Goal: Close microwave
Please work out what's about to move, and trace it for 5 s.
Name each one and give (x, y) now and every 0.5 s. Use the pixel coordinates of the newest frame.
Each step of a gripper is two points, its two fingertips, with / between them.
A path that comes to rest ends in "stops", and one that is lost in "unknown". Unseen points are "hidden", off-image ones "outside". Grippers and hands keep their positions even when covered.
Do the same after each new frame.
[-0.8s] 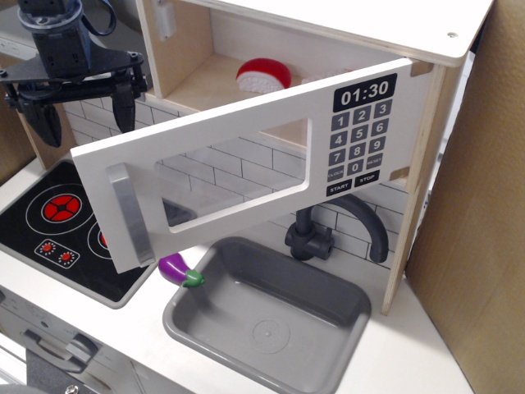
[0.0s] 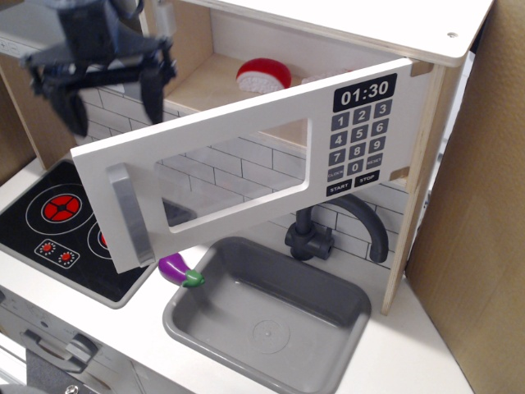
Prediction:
white toy microwave door: (253, 163) (253, 163) (253, 163) (252, 157) (250, 149) (250, 140) (250, 131) (250, 131) (250, 131) (253, 124) (260, 112)
black robot gripper: (82, 136)/(156, 124) (100, 117)/(169, 116) (119, 97)/(183, 108) (129, 85)/(189, 104) (132, 78)/(190, 102) (128, 61)/(189, 85) (117, 36)/(187, 56) (131, 121)/(207, 136) (166, 207)/(240, 211) (168, 188)/(236, 194) (173, 163)/(234, 168)

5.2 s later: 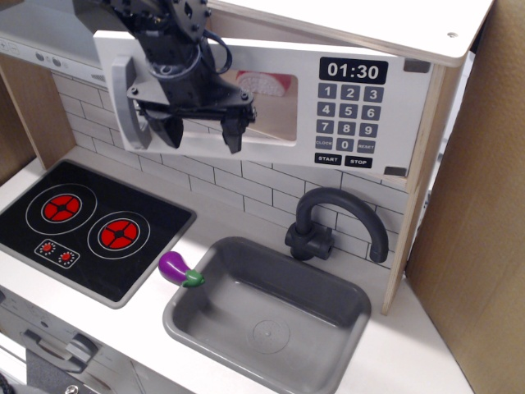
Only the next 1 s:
white toy microwave door: (264, 104) (272, 95) (277, 89)
black robot gripper: (176, 148)/(235, 153) (181, 129)/(239, 131) (180, 124)/(237, 124)

